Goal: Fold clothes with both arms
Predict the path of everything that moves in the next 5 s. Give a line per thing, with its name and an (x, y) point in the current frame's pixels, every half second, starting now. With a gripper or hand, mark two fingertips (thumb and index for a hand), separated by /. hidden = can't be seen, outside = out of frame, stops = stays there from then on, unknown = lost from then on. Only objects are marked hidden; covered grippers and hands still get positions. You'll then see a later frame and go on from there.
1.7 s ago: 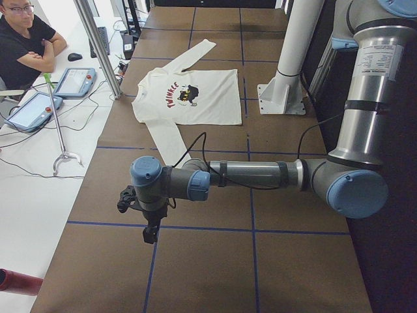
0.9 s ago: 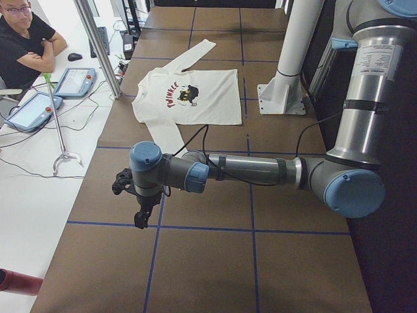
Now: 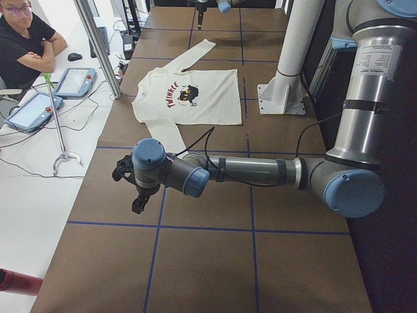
person's hand: (44, 41)/(42, 40) (44, 41)/(42, 40) (43, 42)/(40, 38) (41, 37)/(39, 32) (39, 30)/(38, 23) (37, 25)/(37, 18) (36, 24)/(35, 17) (35, 24)/(33, 17) stops
robot's right gripper: (200, 31)/(200, 26) (204, 38)/(204, 33) (209, 42)/(209, 36) (211, 45)/(210, 39) (211, 46)/(211, 40) (211, 46)/(211, 42) (210, 44)/(210, 44) (202, 42)/(202, 42) (180, 45)/(181, 45) (165, 51)/(165, 51) (179, 78)/(179, 78)

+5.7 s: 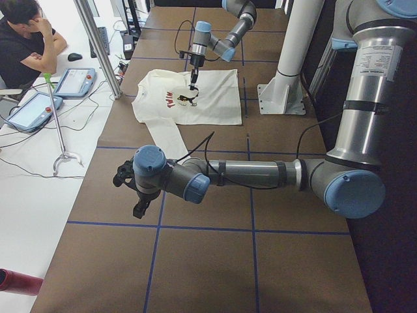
robot's left gripper: (143, 213)/(155, 193) (143, 214)/(155, 193) (143, 214)/(155, 194) (143, 215)/(155, 194) (142, 214)/(155, 193) (143, 212)/(154, 191) (147, 197)/(153, 178) (167, 185)/(167, 167) (185, 185)/(182, 169) (191, 190)/(187, 174) (191, 192)/(188, 176)
robot's right gripper: (191, 91)/(191, 91) (192, 90)/(191, 90) (191, 90)/(191, 90) (193, 92)/(193, 92) (191, 95)/(190, 95) (188, 95)/(189, 93) (184, 78)/(186, 72) (182, 54)/(183, 47) (185, 45)/(185, 39) stops

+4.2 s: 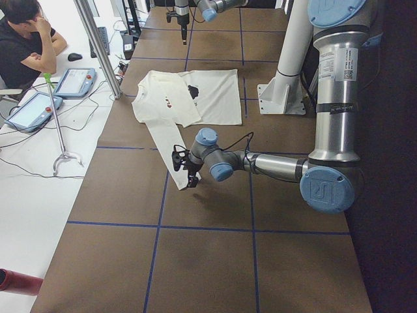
cream long-sleeve shirt: (183, 108) (183, 108) (183, 108) (183, 108) (183, 107) (183, 106) (183, 104) (184, 99) (185, 96) stops
robot's left gripper: (188, 187)/(185, 171) (191, 191)/(188, 175) (191, 191)/(188, 177) (190, 188)/(188, 181) (189, 182)/(189, 182) (186, 165)/(186, 165) (166, 123)/(166, 123) (165, 79)/(165, 79) (173, 50)/(173, 49) (175, 50)/(175, 50) (183, 63)/(183, 63)
robot's right gripper: (185, 45)/(185, 38) (185, 45)/(186, 39) (185, 45)/(186, 39) (186, 45)/(186, 38) (186, 45)/(186, 38) (190, 42)/(190, 36) (198, 37)/(198, 30) (202, 34)/(202, 28) stops

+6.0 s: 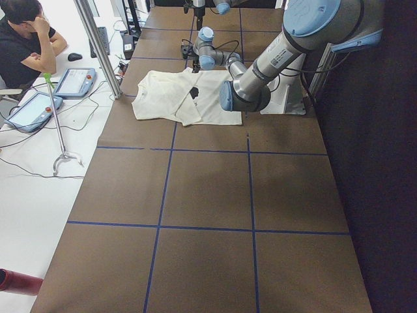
robot's left gripper: (193, 73)/(190, 61) (193, 90)/(193, 77) (200, 97)/(202, 83) (202, 97)/(204, 84) (202, 98)/(204, 84) (203, 98)/(204, 85) (203, 99)/(204, 86) (202, 101)/(203, 88) (209, 111)/(209, 97) (229, 120)/(226, 108) (241, 124)/(237, 114)
robot's right gripper: (200, 36)/(201, 30) (204, 50)/(207, 44) (225, 67)/(227, 61) (236, 73)/(238, 66) (237, 73)/(238, 68) (235, 73)/(236, 69) (234, 74)/(235, 70) (235, 72)/(235, 71) (234, 68)/(234, 68) stops

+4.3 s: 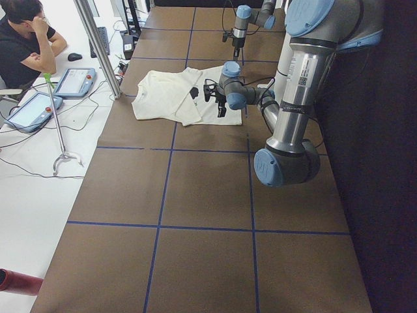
cream long-sleeve shirt: (188, 96) (188, 96) (188, 96) (188, 96) (188, 96) (188, 96) (191, 95) (203, 97) (204, 99) (197, 100) (190, 101)
robot's left gripper: (220, 117)/(218, 104) (238, 122)/(234, 113) (242, 124)/(238, 115) (239, 126)/(236, 118) (240, 126)/(237, 120) (238, 121)/(238, 121) (240, 118)/(240, 118) (255, 117)/(255, 117) (261, 109)/(261, 109) (234, 105)/(234, 105) (200, 110)/(200, 110)
robot's right gripper: (234, 66)/(234, 66) (235, 66)/(235, 66) (234, 66)/(234, 66) (234, 66)/(234, 66) (233, 66)/(233, 65) (233, 65)/(233, 65) (234, 63)/(234, 63) (242, 57)/(242, 57) (247, 55)/(247, 55) (222, 56)/(222, 56) (195, 58)/(195, 58)

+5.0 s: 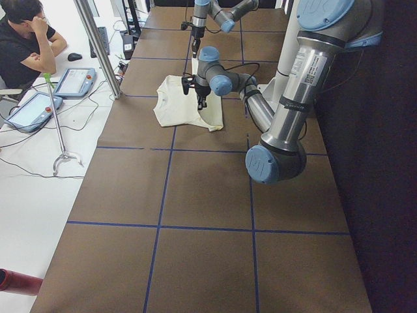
cream long-sleeve shirt: (190, 101) (188, 101) (186, 102) (184, 102) stops
robot's left gripper: (200, 110)/(200, 110) (175, 120)/(175, 119) (166, 125)/(166, 125) (166, 124)/(166, 124) (165, 124)/(165, 124) (163, 124)/(163, 124) (163, 123)/(163, 123) (163, 123)/(163, 122) (164, 125)/(162, 115) (165, 116)/(162, 103) (167, 114)/(165, 100)
robot's right gripper: (195, 58)/(195, 58) (179, 63)/(179, 63) (174, 68)/(174, 67) (172, 69)/(172, 69) (170, 67)/(170, 67) (167, 67)/(167, 67) (167, 67)/(167, 67) (166, 68)/(167, 67) (171, 69)/(176, 65) (183, 67)/(187, 62) (190, 69)/(194, 64)

